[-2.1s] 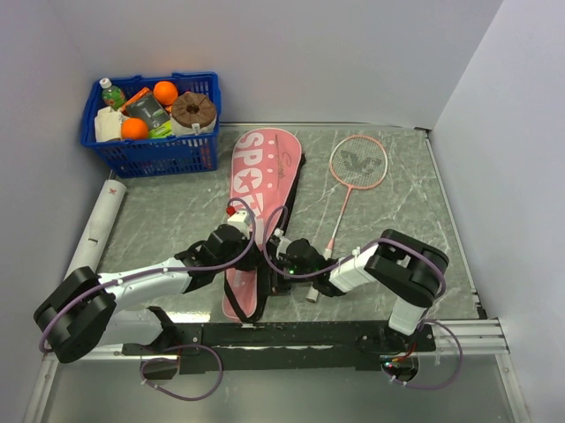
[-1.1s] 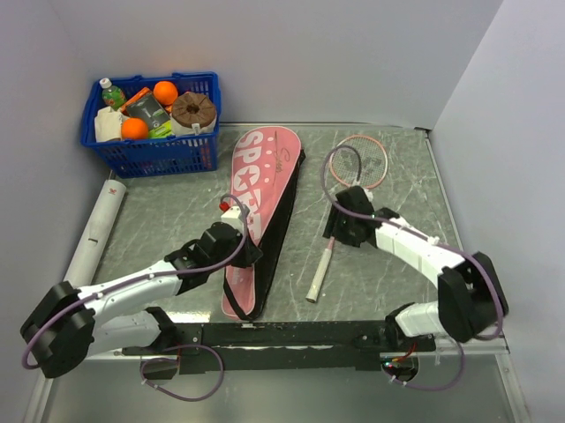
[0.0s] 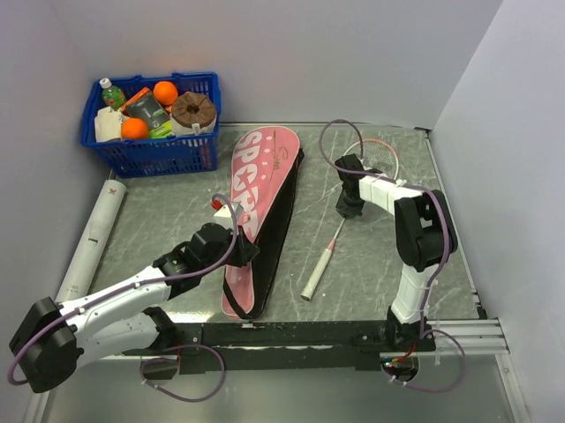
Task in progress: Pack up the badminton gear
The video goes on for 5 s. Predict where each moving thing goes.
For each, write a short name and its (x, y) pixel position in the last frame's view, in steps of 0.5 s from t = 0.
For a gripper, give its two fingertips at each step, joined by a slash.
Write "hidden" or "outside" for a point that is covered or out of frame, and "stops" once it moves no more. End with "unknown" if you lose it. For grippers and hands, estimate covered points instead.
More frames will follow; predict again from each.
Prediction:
pink badminton racket: (349, 209) (349, 212) (335, 235) (317, 253) (294, 246) (279, 222) (274, 204) (271, 204) stops
robot's left gripper: (257, 249)/(257, 249) (255, 248)/(255, 248) (256, 238)/(256, 238) (257, 236)/(257, 236) (257, 236)/(257, 236) (258, 246)/(258, 246) (261, 245)/(261, 245) (261, 248)/(261, 248) stops
robot's right gripper: (346, 216)/(347, 216) (348, 218)/(348, 218) (335, 246)/(335, 246) (323, 268)/(323, 268) (294, 251)/(294, 251) (282, 219)/(282, 219) (272, 202)/(276, 203) (286, 218)/(300, 220) (289, 258)/(301, 259) (279, 269)/(286, 269) (283, 271)/(290, 271)

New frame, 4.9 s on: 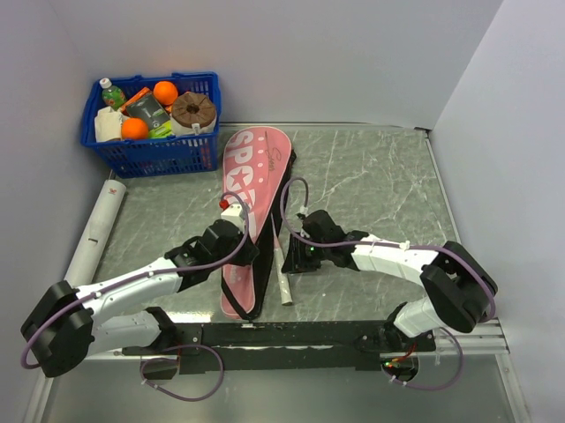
pink racket bag: (253, 211) (253, 211) (253, 211) (249, 212) (248, 212) (249, 213) (255, 215) (257, 217) (258, 219) (285, 223) (297, 226)
robot's left gripper: (258, 250)/(258, 250) (258, 250)/(258, 250) (257, 253)/(257, 253) (248, 253)/(248, 253) (246, 257)/(246, 257) (249, 261)/(249, 261) (261, 264)/(261, 264) (266, 268)/(266, 268) (268, 270)/(268, 270) (276, 275)/(276, 275) (288, 281)/(292, 284)
robot's right gripper: (282, 270)/(289, 271) (277, 275)/(284, 275) (254, 285)/(260, 285) (237, 279)/(244, 279) (259, 268)/(271, 267) (298, 212)/(314, 218) (298, 178)/(312, 186) (291, 168)/(303, 177) (289, 170)/(289, 170) (334, 186)/(334, 186) (348, 200)/(348, 200)

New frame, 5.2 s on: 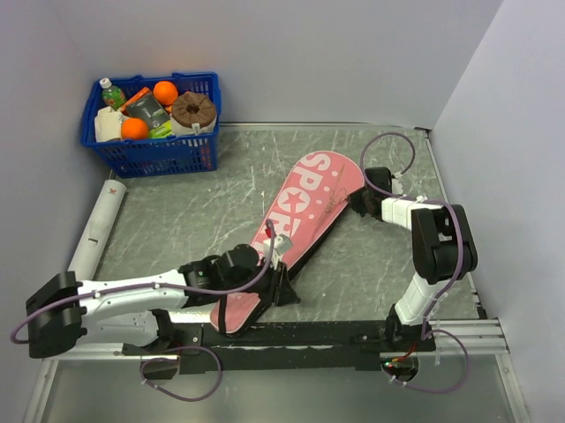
pink racket bag: (297, 227) (298, 228) (296, 223) (290, 213) (287, 210) stops
robot's left gripper: (297, 298)/(300, 300) (283, 309)/(283, 309) (271, 286)/(271, 286) (245, 256)/(245, 256) (269, 232)/(270, 233) (258, 227)/(259, 227) (258, 228)/(259, 228) (260, 230)/(260, 230) (263, 230)/(263, 230) stops
robot's right gripper: (349, 201)/(349, 201) (352, 203)/(352, 203) (352, 219)/(358, 230) (363, 220)/(373, 231) (354, 211)/(365, 216) (353, 216)/(363, 219) (355, 217)/(357, 218) (355, 217)/(355, 217) (340, 221)/(340, 221) (295, 234)/(295, 234) (276, 242)/(276, 242)

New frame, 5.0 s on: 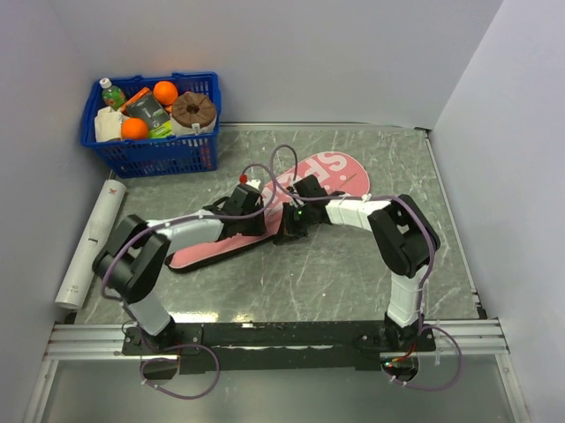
pink racket bag: (283, 208) (298, 201) (309, 194) (312, 191) (313, 191) (315, 191) (318, 191) stops
robot's left gripper: (263, 230)/(266, 231) (244, 233)/(253, 234) (227, 249)/(237, 249) (205, 248)/(216, 246) (214, 249)/(216, 248) (218, 248)/(218, 248) (221, 247)/(221, 247) (224, 252)/(224, 251) (230, 253)/(231, 253) (226, 244)/(233, 244) (210, 218)/(237, 217)
robot's right gripper: (275, 242)/(275, 242) (305, 235)/(305, 235) (322, 219)/(322, 219) (323, 219)/(323, 219) (318, 221)/(318, 221) (282, 245)/(282, 245) (245, 264)/(245, 264) (230, 278)/(230, 278) (229, 274)/(239, 273) (261, 250)/(288, 246) (312, 215)/(342, 213)

